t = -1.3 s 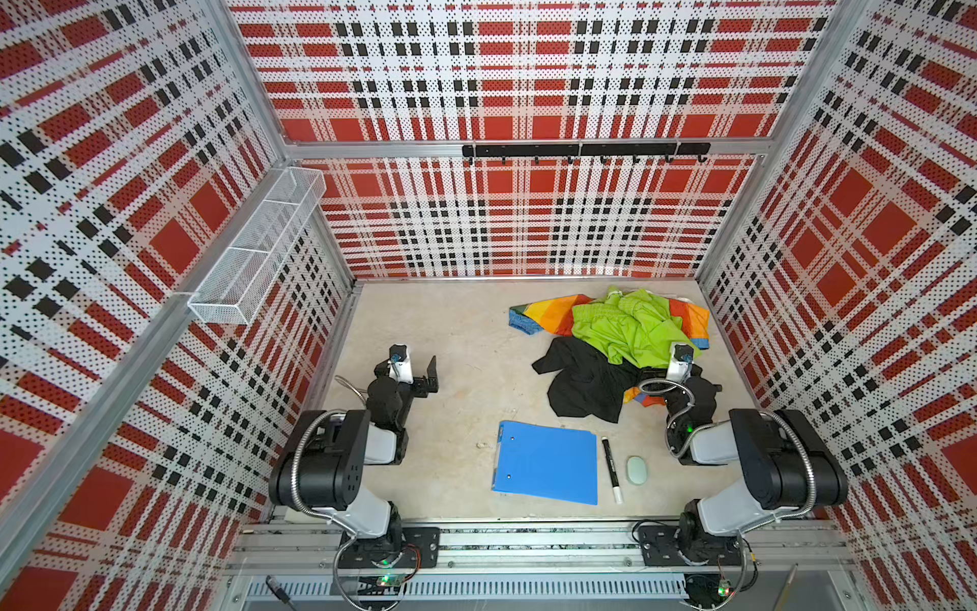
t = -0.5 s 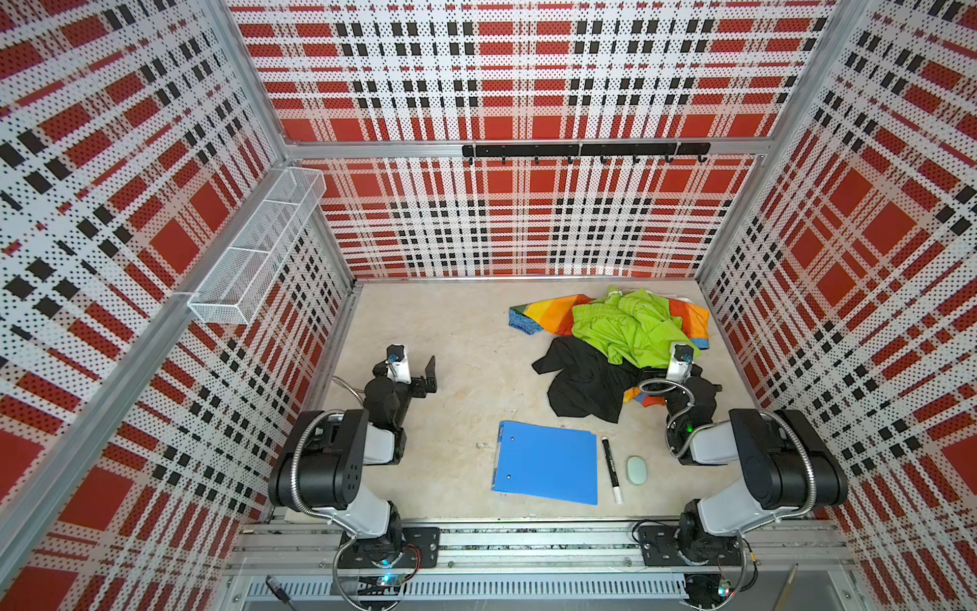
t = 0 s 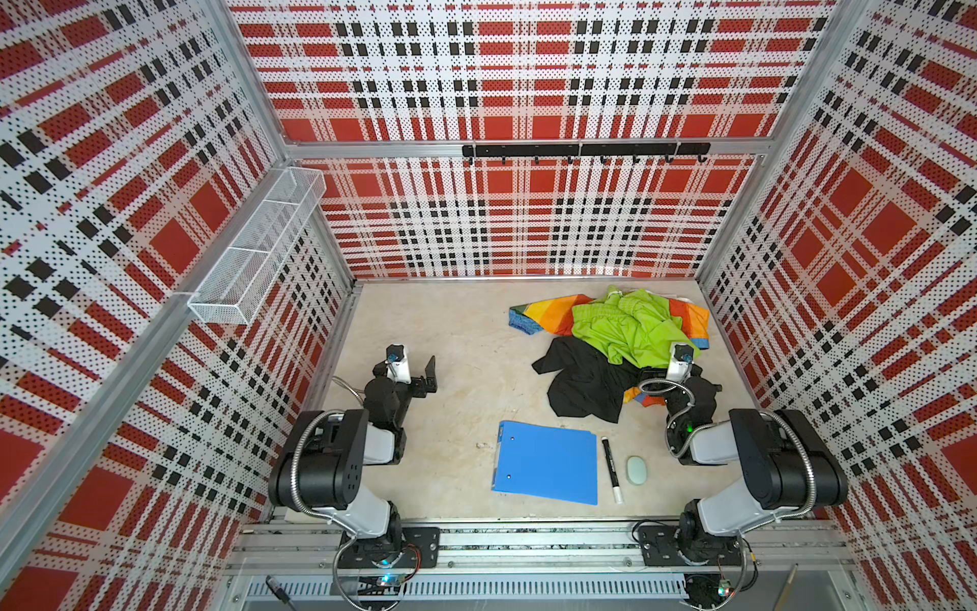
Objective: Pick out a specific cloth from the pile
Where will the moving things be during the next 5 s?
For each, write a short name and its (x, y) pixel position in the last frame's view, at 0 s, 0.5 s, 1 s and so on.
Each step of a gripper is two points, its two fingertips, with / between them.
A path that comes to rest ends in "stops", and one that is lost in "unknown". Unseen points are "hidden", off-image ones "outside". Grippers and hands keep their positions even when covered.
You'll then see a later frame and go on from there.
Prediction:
lime green cloth: (630, 327) (630, 327) (630, 327) (630, 327) (630, 328) (629, 328) (623, 325) (618, 310) (611, 292) (614, 294) (618, 296)
black cloth: (588, 377) (588, 377) (588, 377) (588, 377) (588, 377) (588, 377) (583, 374) (582, 359) stops
left gripper: (392, 357)/(432, 356) (397, 344)/(437, 342) (401, 330)/(442, 327) (406, 316)/(447, 313) (436, 319)/(475, 325) (466, 323)/(503, 337) (478, 324)/(514, 342) stops
right gripper: (643, 364)/(681, 359) (645, 353)/(683, 350) (647, 342)/(685, 341) (649, 331)/(687, 331) (645, 339)/(671, 336) (641, 347)/(655, 340) (630, 359)/(638, 353) (633, 333)/(640, 327) (621, 298)/(627, 292) (653, 317)/(662, 308) (685, 336)/(696, 324)

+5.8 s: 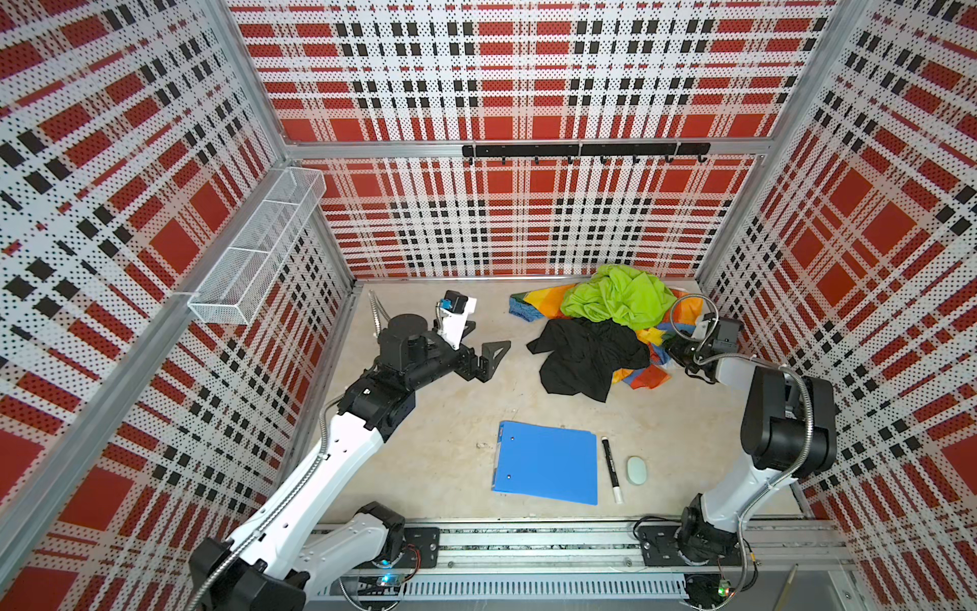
white cloth: (666, 345) (667, 341) (669, 338) (669, 336) (669, 334) (670, 328) (672, 322) stops
lime green cloth: (618, 296) (613, 285) (608, 273) (611, 274) stops
right gripper: (663, 345)/(670, 335) (663, 312)/(669, 304) (663, 280)/(667, 273) (683, 275)/(688, 268) (654, 279)/(658, 272) (598, 303)/(605, 297) (573, 314)/(583, 305) (621, 303)/(631, 290) (680, 313)/(690, 301) stops

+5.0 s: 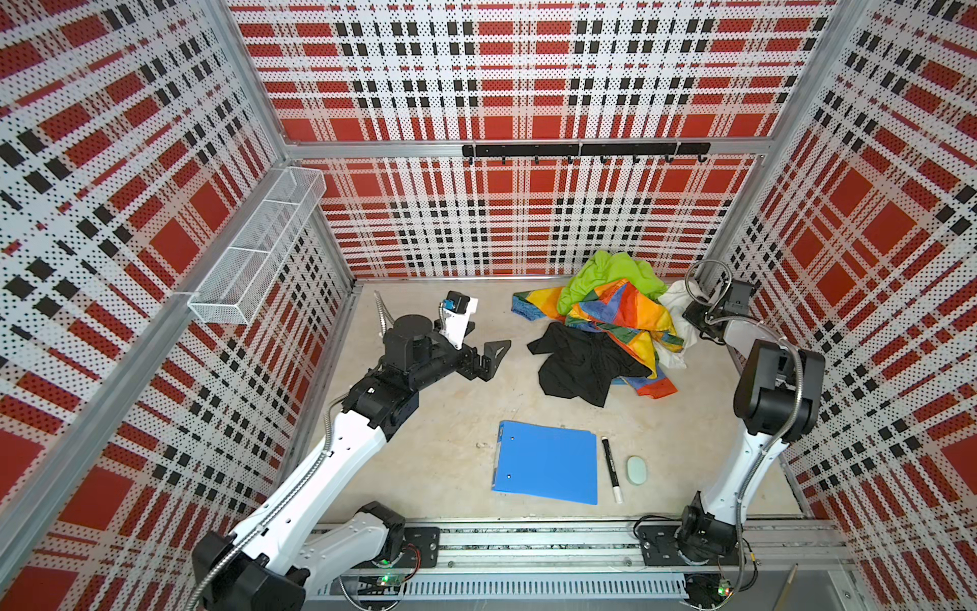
white cloth: (675, 318) (685, 307) (703, 302) (709, 295) (666, 272) (604, 265) (504, 294) (455, 329) (452, 352) (458, 371) (457, 375)
left gripper: (475, 324)/(511, 341) (475, 324)/(511, 341) (475, 324)/(511, 342) (473, 323)/(509, 341) (464, 318)/(499, 333) (448, 314)/(482, 326) (413, 318)/(452, 328) (398, 338)/(438, 343) stops
right gripper: (682, 315)/(688, 309) (692, 289)/(696, 282) (713, 271)/(719, 263) (720, 251)/(726, 243) (686, 209)/(692, 203) (626, 186)/(632, 183) (518, 217)/(524, 214) (449, 272)/(455, 268) (441, 309)/(448, 304) (456, 339)/(461, 333) (456, 351)/(461, 343)

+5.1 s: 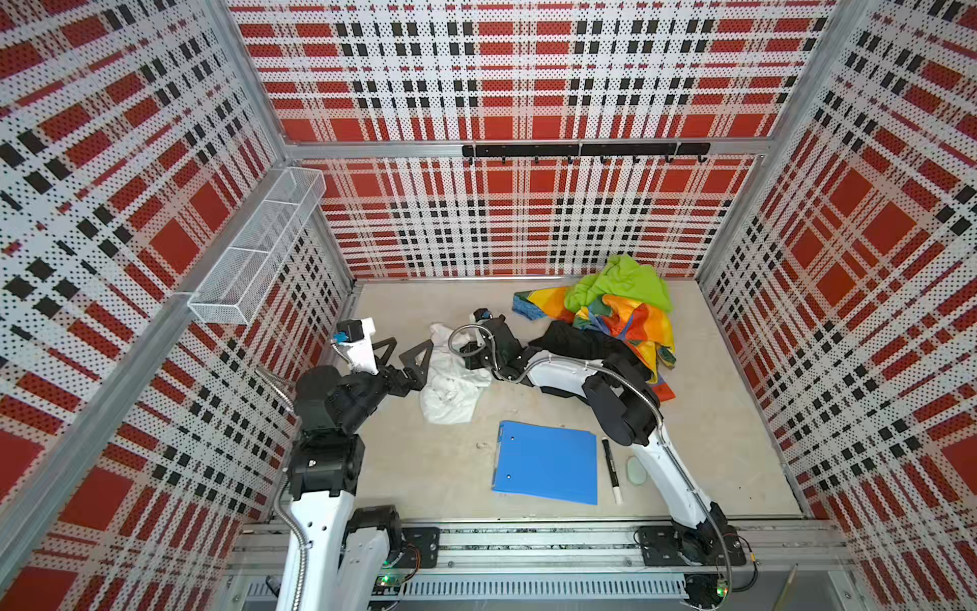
white cloth: (456, 376) (455, 376) (453, 377) (452, 377) (454, 363) (456, 359) (459, 356) stops
right gripper: (456, 353)/(461, 345) (453, 360)/(458, 353) (450, 368)/(455, 360) (447, 376)/(452, 368) (443, 365)/(448, 357) (444, 362)/(452, 351) (455, 357)/(466, 345) (503, 344)/(524, 334) (580, 337)/(611, 332) (630, 346)/(666, 346) (641, 347)/(678, 351)

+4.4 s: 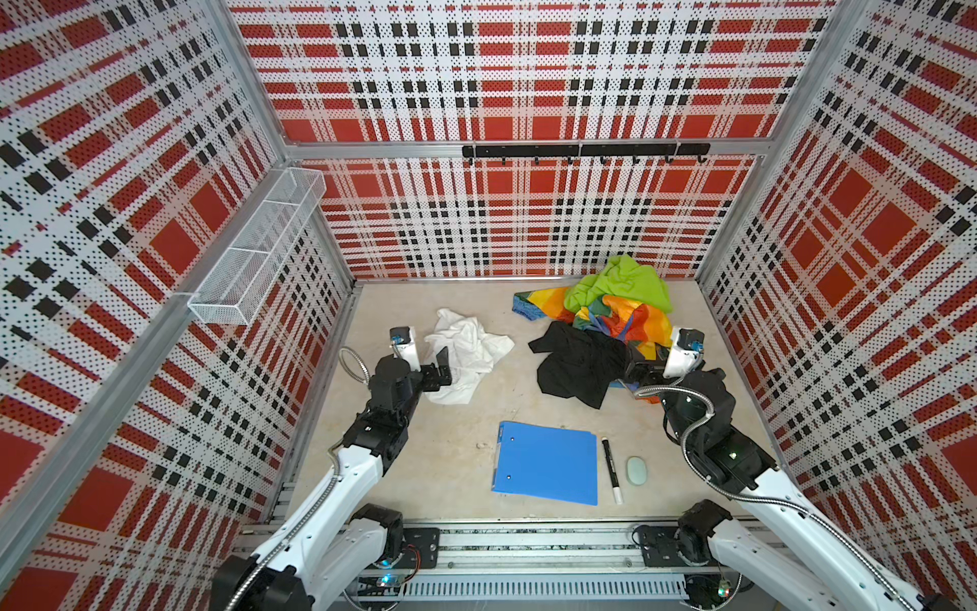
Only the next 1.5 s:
left gripper: (409, 348)/(446, 347) (403, 351)/(440, 349) (396, 353)/(434, 351) (389, 356)/(427, 353)
right gripper: (627, 345)/(664, 345) (639, 347)/(676, 350) (651, 348)/(687, 355) (663, 350)/(699, 360)

